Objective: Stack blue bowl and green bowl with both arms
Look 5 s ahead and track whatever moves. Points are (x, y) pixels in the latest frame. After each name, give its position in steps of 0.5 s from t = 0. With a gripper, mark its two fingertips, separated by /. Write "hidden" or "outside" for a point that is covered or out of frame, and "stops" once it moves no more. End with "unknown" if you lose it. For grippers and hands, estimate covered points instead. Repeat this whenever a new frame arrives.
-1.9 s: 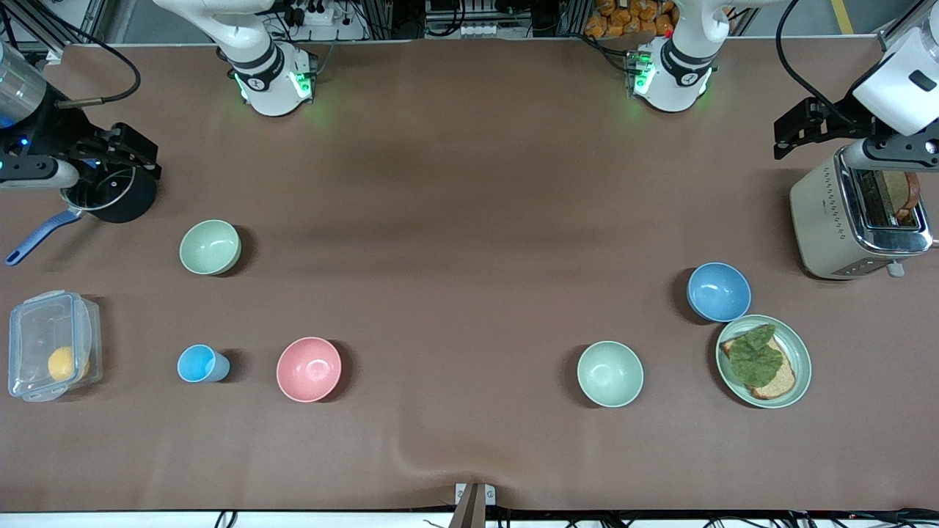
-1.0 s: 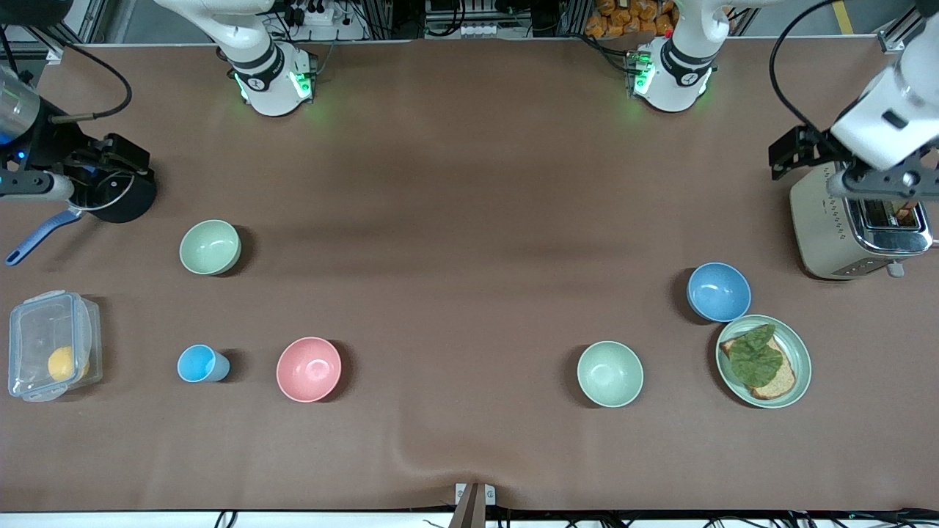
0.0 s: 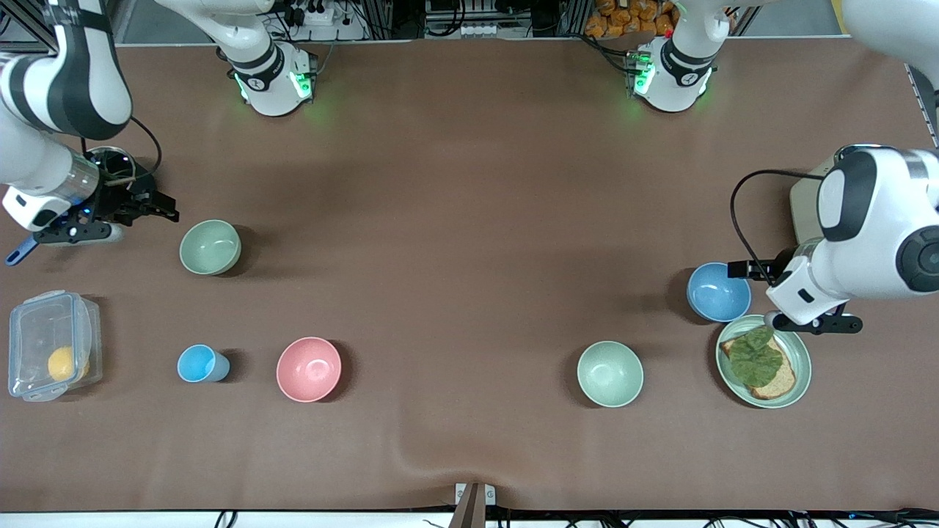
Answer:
green bowl: (210, 248) (210, 248) (210, 248) (210, 248) (209, 250) (232, 257) (269, 256) (334, 251) (407, 235) (449, 222) (456, 224)
blue bowl: (719, 292) (719, 292) (716, 292) (712, 292) (710, 292) (707, 293) (708, 306) (690, 301) (613, 278) (586, 263) (572, 269)
robot's left gripper: (734, 273)/(783, 274) (725, 288)/(769, 287) (723, 299)/(763, 296) (712, 300)/(751, 297) (711, 300)/(749, 295) (714, 299)/(731, 296) (731, 306)/(736, 305) (716, 298)/(719, 297) (631, 273)/(634, 272) (609, 259)/(612, 259) (581, 264)/(584, 264)
robot's right gripper: (133, 222)/(176, 218) (143, 231)/(183, 226) (151, 246)/(186, 242) (163, 256)/(190, 254) (180, 259)/(186, 258) (202, 258)/(204, 258) (238, 253)/(240, 253) (307, 243)/(308, 244) (383, 223)/(385, 224) (425, 211)/(426, 212) (442, 217)/(444, 218)

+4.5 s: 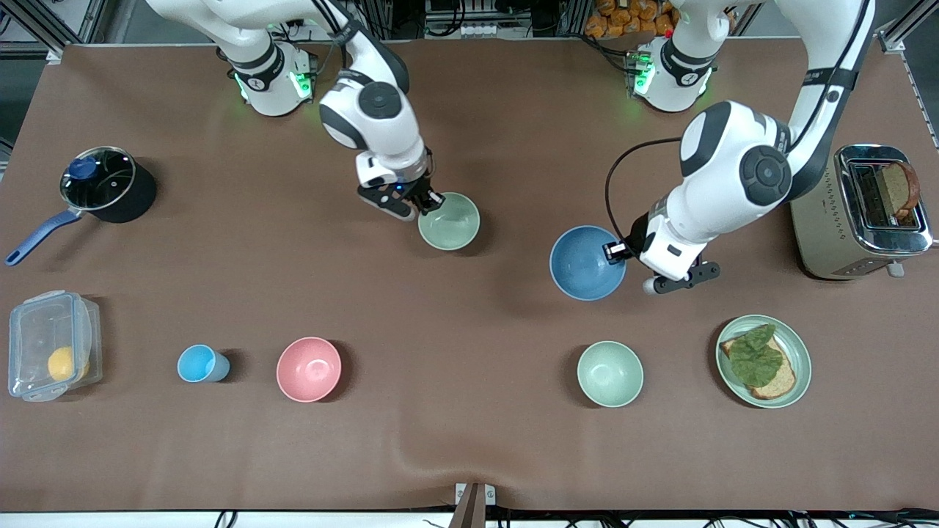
green bowl: (449, 221) (455, 224) (461, 227) (467, 229) hidden hidden hidden hidden (471, 229) hidden hidden
blue bowl: (587, 263) (573, 268) (560, 274) (543, 275) (508, 252) (473, 228) (466, 223) (468, 222) (469, 221) (475, 224) (478, 226)
robot's left gripper: (610, 260)/(613, 259) (585, 264)/(588, 264) (569, 272)/(572, 272) (568, 279)/(570, 278) (519, 256)/(521, 255) (487, 227)/(490, 226) (485, 218)/(488, 217) (486, 219)/(488, 218) (486, 221)/(491, 219) (472, 227)/(501, 219) (493, 244)/(529, 231)
robot's right gripper: (423, 212)/(425, 212) (441, 217)/(442, 217) (436, 213)/(453, 224) (416, 224)/(444, 245) (401, 235)/(421, 264) (416, 240)/(427, 272) (428, 236)/(436, 270) (429, 235)/(438, 269) (430, 235)/(438, 269) (429, 237)/(437, 271) (417, 238)/(427, 272)

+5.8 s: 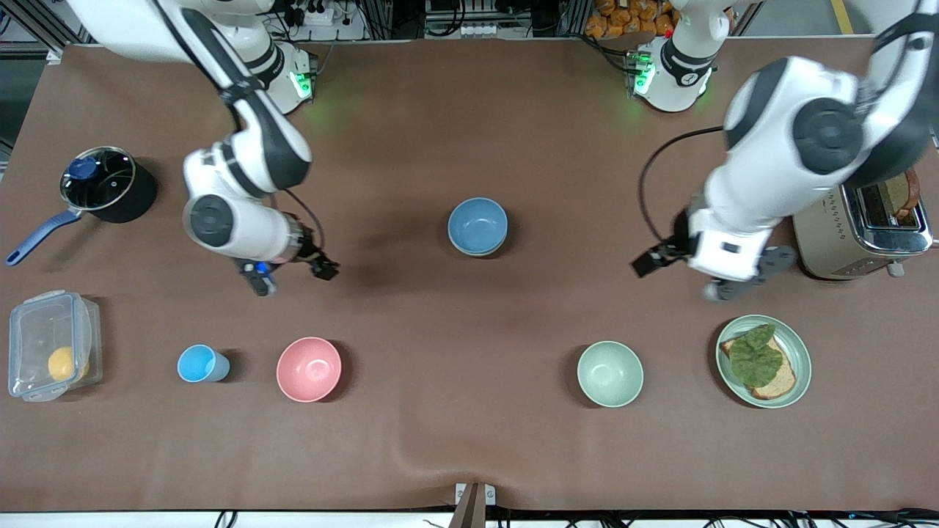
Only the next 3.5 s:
robot's left gripper: (641, 272)/(684, 249) (697, 254)/(745, 233) (730, 246)/(780, 228) (785, 194)/(840, 182) (796, 176)/(855, 167) (814, 169)/(877, 166) (798, 170)/(860, 170) unknown
robot's right gripper: (309, 234)/(333, 266) (234, 224)/(269, 251) (170, 216)/(216, 234) (99, 180)/(156, 193) (73, 172)/(132, 181) (62, 185)/(125, 187) (63, 185)/(126, 187) unknown

